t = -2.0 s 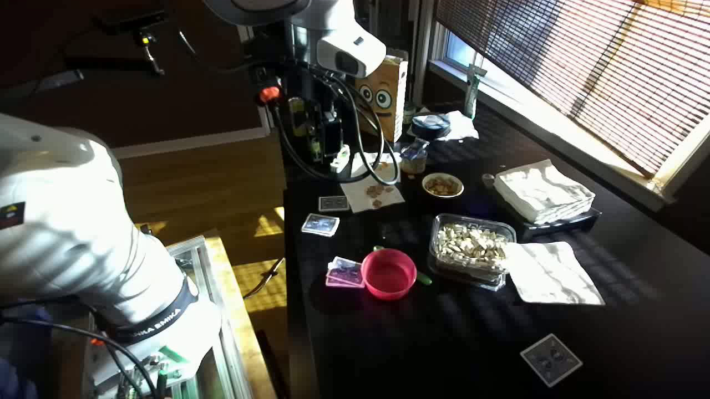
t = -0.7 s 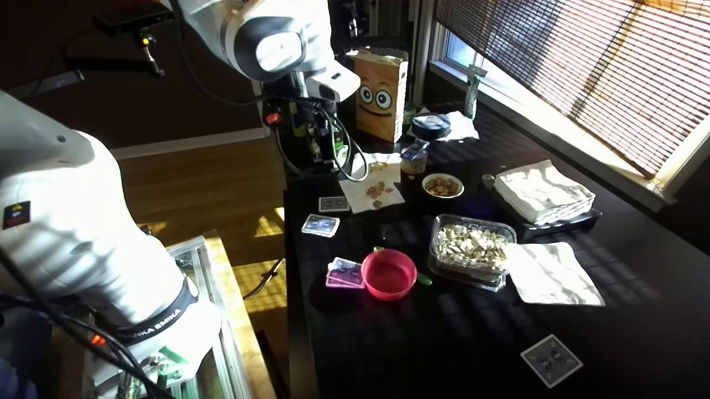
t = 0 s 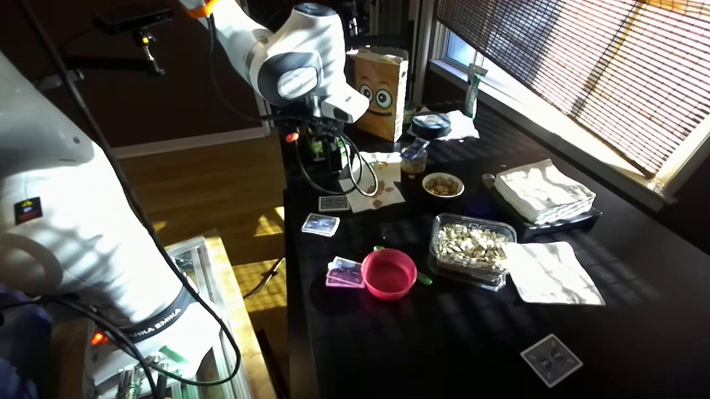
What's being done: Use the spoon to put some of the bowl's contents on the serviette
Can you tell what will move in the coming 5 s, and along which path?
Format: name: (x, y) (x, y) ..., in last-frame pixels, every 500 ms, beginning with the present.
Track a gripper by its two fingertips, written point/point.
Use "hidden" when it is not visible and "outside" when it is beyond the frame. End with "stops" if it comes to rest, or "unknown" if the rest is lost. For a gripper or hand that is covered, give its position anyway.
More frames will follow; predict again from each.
white serviette: (372, 193) (372, 193) (372, 193) (372, 193) (372, 193) (372, 193) (374, 194) (378, 196) (380, 200) (382, 204) (385, 207)
gripper: (336, 176)/(329, 154) (330, 183)/(322, 161) (337, 185)/(329, 168) (349, 189)/(345, 183) (358, 191)/(358, 191) (360, 195)/(360, 195) (364, 199)/(364, 199) (370, 201)/(370, 201) (374, 207)/(374, 207) (375, 211)/(374, 211) (375, 215)/(375, 214)

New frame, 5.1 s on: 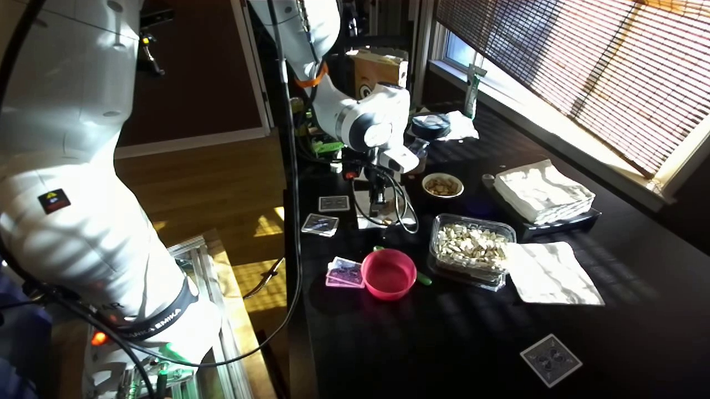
pink bowl: (388, 274) (388, 274) (388, 274) (388, 274) (388, 274) (389, 278) (384, 289) (378, 290) stops
gripper: (375, 216)/(374, 214) (368, 209)/(369, 198) (370, 223)/(377, 202) (369, 231)/(378, 210) (380, 245)/(393, 225) (385, 251)/(399, 231) (395, 263)/(411, 242) (394, 262)/(411, 242) (397, 267)/(414, 247) (403, 269)/(413, 257) (403, 259)/(407, 255)

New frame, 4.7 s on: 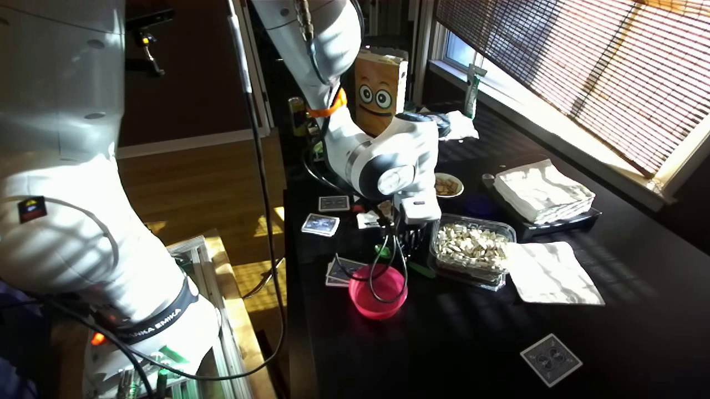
green spoon: (404, 262) (396, 246) (404, 214) (414, 182) (423, 163) (434, 163) (447, 164) (456, 171) (465, 178) (469, 178) (473, 179)
gripper: (406, 266)/(412, 258) (397, 252)/(401, 248) (391, 211)/(395, 207) (418, 167)/(420, 162) (419, 166)/(421, 161) (439, 168)/(442, 163) (442, 167)/(444, 163) (457, 173)/(459, 169) (467, 181)/(469, 178) (476, 183)/(478, 179) (481, 179)/(482, 176)

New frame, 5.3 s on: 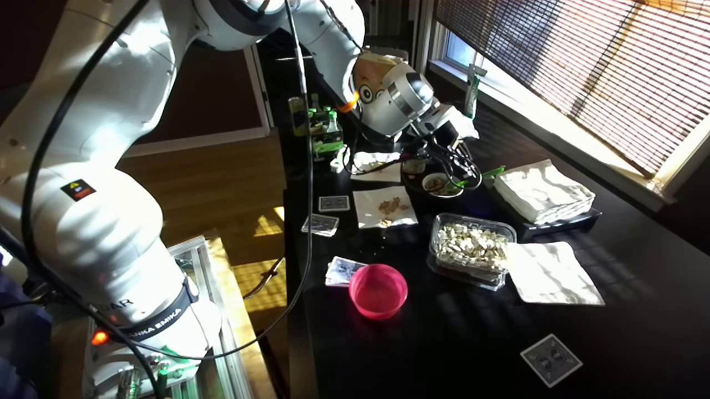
green spoon: (475, 180) (475, 180) (475, 180) (475, 180) (475, 180) (473, 180) (470, 181) (467, 182) (465, 190) (462, 188) (456, 188)
gripper: (477, 180)/(477, 177) (477, 180)/(478, 177) (475, 180)/(476, 178) (472, 181)/(473, 179) (474, 181)/(475, 178) (472, 181)/(473, 178) (468, 182)/(469, 179) (468, 182)/(469, 179) (467, 192)/(469, 190) (465, 191)/(467, 188) (459, 194)/(461, 192)

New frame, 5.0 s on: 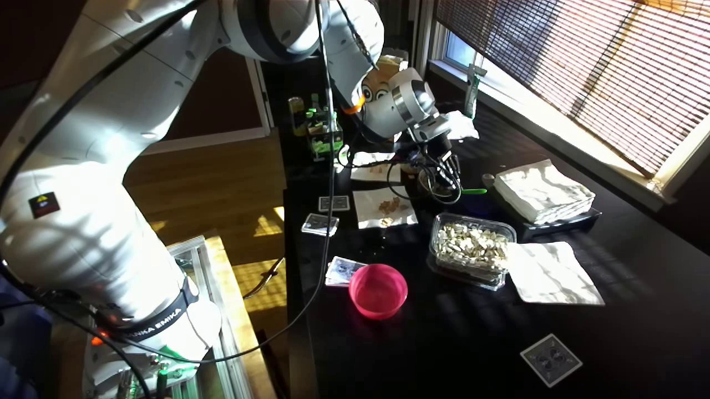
gripper: (459, 194)/(461, 192) (457, 194)/(459, 191) (454, 191)/(457, 189) (447, 189)/(450, 187) (444, 191)/(447, 189) (448, 192)/(450, 189) (449, 189)/(452, 187) (450, 187)/(453, 185) stops

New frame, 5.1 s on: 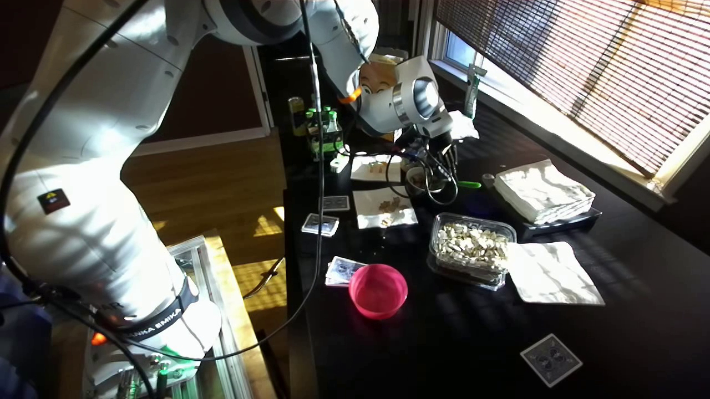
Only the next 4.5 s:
green spoon: (450, 182) (449, 181) (446, 179) (440, 175) (432, 171) (422, 171) (416, 170) (414, 156) (407, 152) (400, 161)
gripper: (454, 185)/(456, 182) (452, 185)/(454, 181) (449, 183)/(450, 180) (443, 178)/(444, 175) (434, 176)/(434, 173) (422, 176)/(422, 173) (416, 175)/(416, 172) (416, 158)/(417, 154) (410, 154)/(409, 150) (398, 156)/(395, 152)

